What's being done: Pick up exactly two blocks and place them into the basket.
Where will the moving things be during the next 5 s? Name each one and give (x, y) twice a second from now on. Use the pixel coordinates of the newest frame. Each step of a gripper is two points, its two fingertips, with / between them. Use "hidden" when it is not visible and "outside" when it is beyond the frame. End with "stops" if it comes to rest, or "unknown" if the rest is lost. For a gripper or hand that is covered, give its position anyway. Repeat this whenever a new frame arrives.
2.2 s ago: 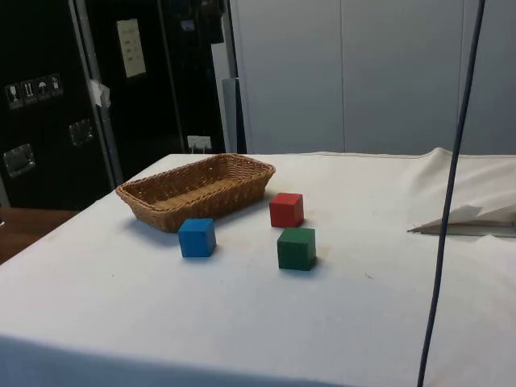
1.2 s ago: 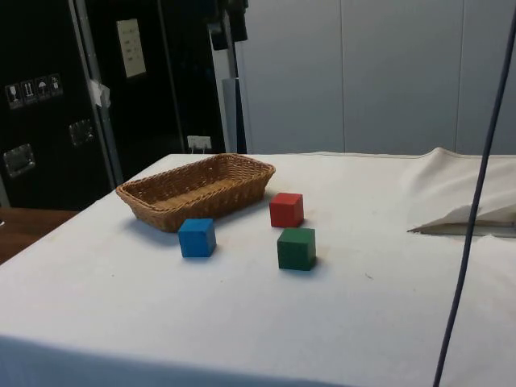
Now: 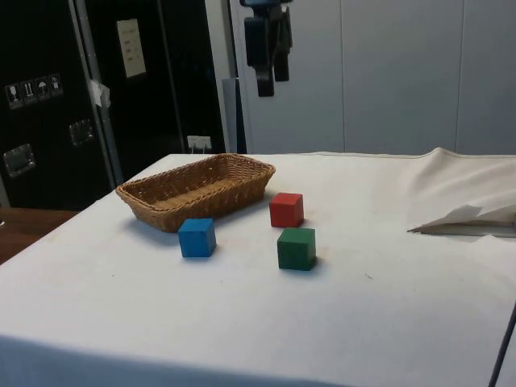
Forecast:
green cube: (297, 249) (297, 249) (297, 249) (297, 249) (297, 249) (297, 249) (297, 249) (299, 246) (296, 238) (287, 213) (270, 180)
robot gripper: (266, 94)/(282, 79) (278, 129)/(296, 110) (284, 155)/(302, 136) (290, 182)/(308, 161) (293, 209)/(311, 186) (292, 233)/(310, 208) (291, 251)/(309, 226) (292, 255)/(307, 235) (289, 249)/(303, 230) (279, 222)/(295, 206) (263, 188)/(278, 174)

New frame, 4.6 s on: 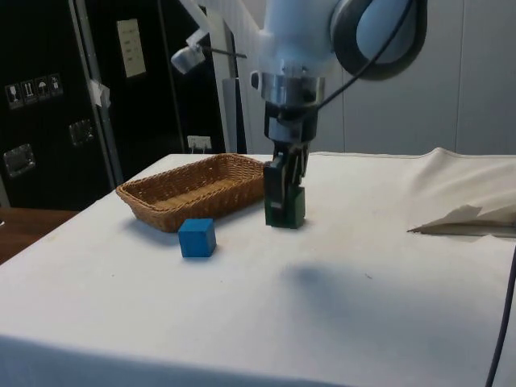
green cube: (285, 207) (266, 173) (242, 153) (218, 137) (197, 141) (191, 155) (185, 169) (181, 184) (181, 196) stops
robot gripper: (277, 216)/(293, 200) (259, 181)/(274, 167) (234, 160)/(250, 148) (209, 143)/(226, 133) (187, 147)/(205, 137) (181, 161)/(199, 151) (175, 175)/(193, 165) (170, 189)/(189, 177) (167, 199)/(190, 183) (165, 194)/(190, 176) (169, 167)/(193, 152)

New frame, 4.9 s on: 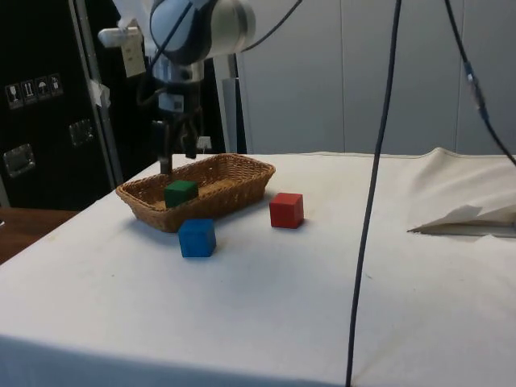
robot gripper: (166, 173)/(191, 156) (179, 147)/(202, 134) (197, 124)/(218, 112) (223, 121)/(239, 110) (247, 133)/(261, 121) (271, 148)/(283, 135) (275, 163)/(290, 149) (280, 183)/(295, 168) (280, 196)/(296, 183) (278, 205)/(295, 192) (278, 209)/(293, 196)

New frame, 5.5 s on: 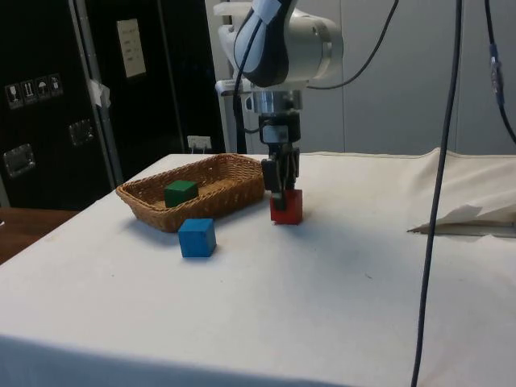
red cube: (286, 206) (276, 182) (266, 157) (247, 146) (230, 142) (220, 151) (220, 162) (221, 177) (221, 182) stops
robot gripper: (280, 208)/(291, 198) (270, 183)/(282, 174) (261, 158)/(272, 150) (241, 146)/(253, 139) (223, 142)/(235, 135) (213, 152)/(226, 144) (213, 164)/(225, 156) (213, 173)/(226, 164) (207, 166)/(223, 157) (201, 157)/(218, 149) (185, 152)/(205, 144)

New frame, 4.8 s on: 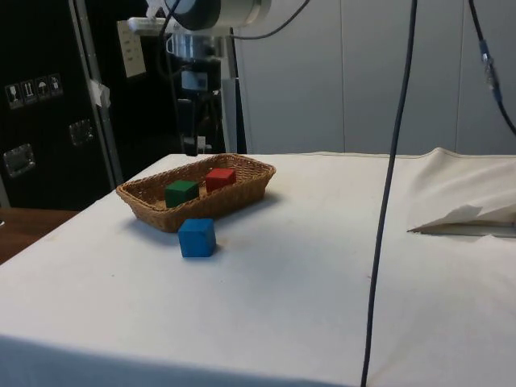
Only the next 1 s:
robot gripper: (191, 155)/(210, 146) (176, 148)/(198, 141) (167, 137)/(189, 129)

